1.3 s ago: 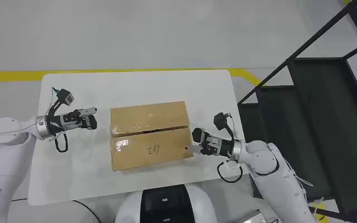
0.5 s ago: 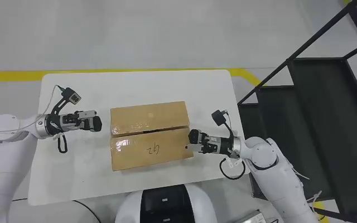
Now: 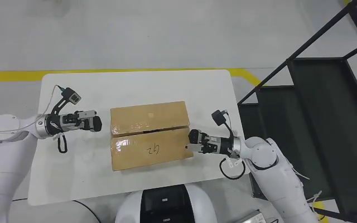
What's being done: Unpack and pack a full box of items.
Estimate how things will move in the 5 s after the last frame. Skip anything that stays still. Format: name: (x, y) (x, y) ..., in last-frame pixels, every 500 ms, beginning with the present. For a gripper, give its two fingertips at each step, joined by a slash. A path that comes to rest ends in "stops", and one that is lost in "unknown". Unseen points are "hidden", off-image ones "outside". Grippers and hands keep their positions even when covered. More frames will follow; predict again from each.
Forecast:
cardboard box: (151, 135) (151, 137) (151, 138) (151, 139) (152, 142) (152, 145) (154, 147) (155, 149) (156, 149) (156, 147) (155, 142)
robot's left gripper: (104, 123)/(94, 113) (106, 124)/(97, 114) (104, 125)/(96, 116) (107, 127)/(98, 117) (109, 126)/(100, 116) (112, 128)/(100, 119) (115, 137)/(105, 125) (119, 125)/(101, 111) (123, 104)/(109, 89) (126, 91)/(130, 76) (118, 90)/(123, 76)
robot's right gripper: (187, 148)/(189, 135) (188, 140)/(194, 131) (190, 144)/(186, 137) (190, 169)/(181, 161) (182, 185)/(181, 176) (181, 186)/(182, 176) (183, 180)/(182, 168) (190, 182)/(183, 170) (201, 173)/(191, 162) (206, 171)/(195, 161) (203, 166)/(195, 156)

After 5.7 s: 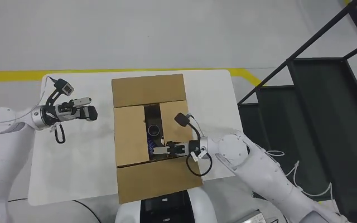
cardboard box: (155, 138) (155, 138) (155, 138) (151, 138) (147, 138) stops
robot's left gripper: (99, 112)/(88, 99) (98, 116)/(84, 103) (92, 112)/(83, 99) (83, 108)/(67, 95) (79, 106)/(50, 94) (94, 120)/(87, 102) (99, 121)/(107, 105) (90, 107)/(89, 96) (131, 117)/(140, 120) (145, 115)/(159, 116) (152, 114)/(168, 111)
robot's right gripper: (153, 151)/(167, 149) (149, 150)/(163, 150) (137, 150)/(155, 150) (116, 167)/(132, 157) (84, 177)/(108, 161) (72, 179)/(99, 159) (112, 164)/(130, 149) (134, 160)/(147, 147) (160, 148)/(169, 141) (170, 148)/(178, 143) (168, 153)/(176, 146)

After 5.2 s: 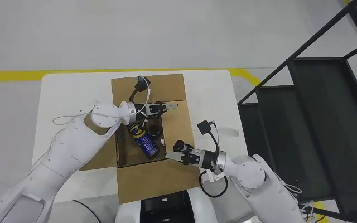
cardboard box: (146, 138) (150, 134) (151, 134) (155, 134) stops
robot's left gripper: (160, 109)/(177, 105) (176, 106)/(186, 105) (191, 114)/(199, 116) (166, 104)/(169, 103) (145, 110)/(144, 109) (111, 102)/(101, 100) (80, 102)/(59, 97) stops
robot's right gripper: (166, 155)/(175, 147) (161, 165)/(170, 154) (168, 157)/(181, 149) (195, 135)/(207, 144) (190, 130)/(205, 142) (163, 137)/(189, 136) (145, 134)/(176, 129) (146, 135)/(177, 130) (144, 133)/(174, 126) (146, 130)/(170, 126) (152, 129)/(163, 127)

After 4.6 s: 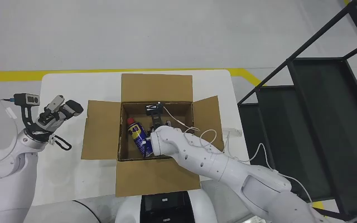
blue WD-40 spray can: (140, 138) (141, 137) (142, 137) (147, 135) stops
short metal tube: (156, 129) (159, 127) (162, 124) (188, 117) (206, 111) (208, 110) (234, 101) (242, 104) (243, 108) (238, 110) (233, 111)
robot's right gripper: (146, 130)/(170, 126) (152, 129)/(162, 127) (152, 125)/(164, 123) (182, 120)/(195, 118) (207, 108)/(219, 109) (207, 108)/(219, 109) (235, 95)/(246, 99) (240, 102)/(250, 106) (239, 106)/(249, 109) (236, 107)/(246, 110) (226, 108)/(235, 111)

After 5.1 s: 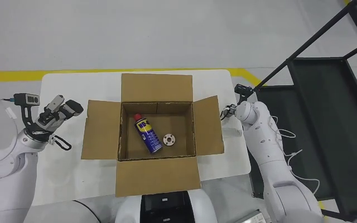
robot's right gripper: (226, 108)/(235, 111) (222, 104)/(244, 112) (224, 86)/(251, 92) (182, 107)/(210, 95) (160, 126)/(187, 114) (156, 126)/(182, 116) (132, 128)/(162, 124) (133, 139)/(162, 129) (132, 142)/(159, 128) (136, 138)/(151, 130) (138, 132)/(151, 126)

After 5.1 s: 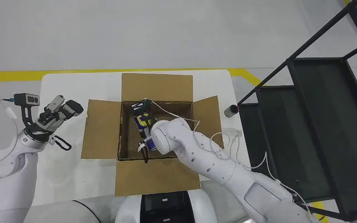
blue WD-40 spray can: (145, 129) (156, 128) (152, 132) (148, 133) (149, 134) (150, 135) (148, 135) (148, 133) (158, 125) (168, 116) (178, 108)
robot's right gripper: (140, 131)/(153, 125) (149, 130)/(162, 123) (144, 136)/(156, 128) (143, 136)/(154, 129) (136, 142)/(161, 125) (134, 143)/(158, 126) (141, 137)/(153, 129) (140, 134)/(152, 126) (145, 122)/(157, 113) (156, 123)/(167, 114) (171, 109)/(182, 101)

